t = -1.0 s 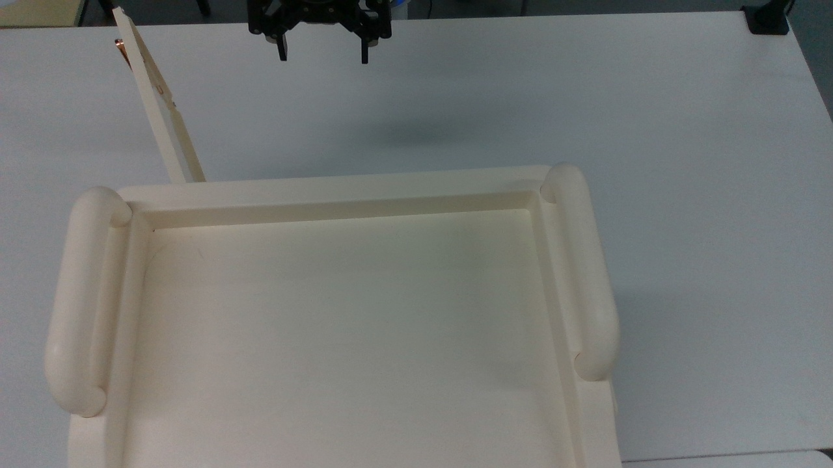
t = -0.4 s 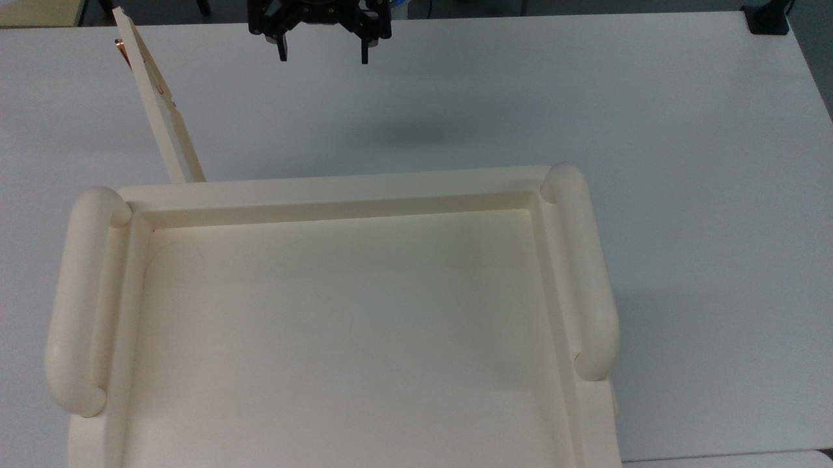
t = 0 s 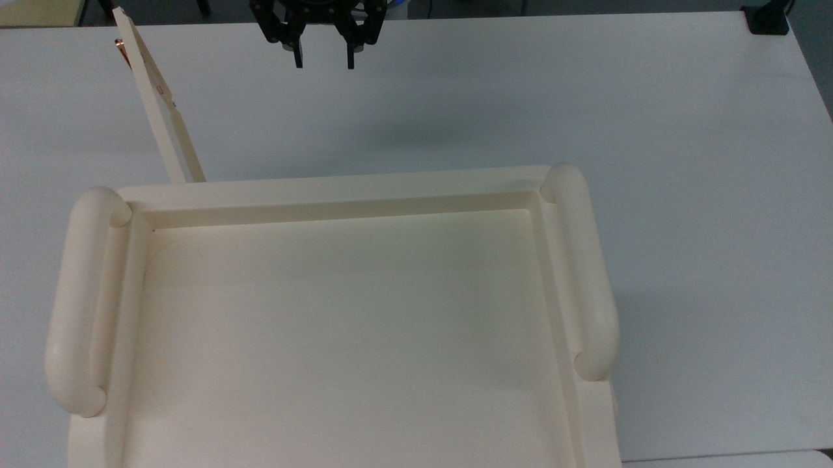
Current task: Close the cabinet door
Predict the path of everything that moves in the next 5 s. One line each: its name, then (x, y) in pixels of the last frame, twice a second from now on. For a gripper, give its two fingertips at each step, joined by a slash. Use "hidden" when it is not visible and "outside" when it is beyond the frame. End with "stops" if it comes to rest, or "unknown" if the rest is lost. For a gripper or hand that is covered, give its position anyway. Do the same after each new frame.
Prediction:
cream cabinet door: (167, 122) (167, 122) (167, 122) (167, 122) (167, 122) (224, 124) (343, 161) hidden hidden hidden hidden
gripper: (302, 61)/(350, 63) (310, 65)/(311, 65) (223, 31)/(224, 31) (86, 20)/(87, 21) (54, 43)/(55, 43) (161, 90)/(161, 90) (283, 117)/(283, 117) (291, 163)/(292, 163) (310, 181)/(311, 181) (304, 105)/(304, 105) (291, 52)/(324, 53)

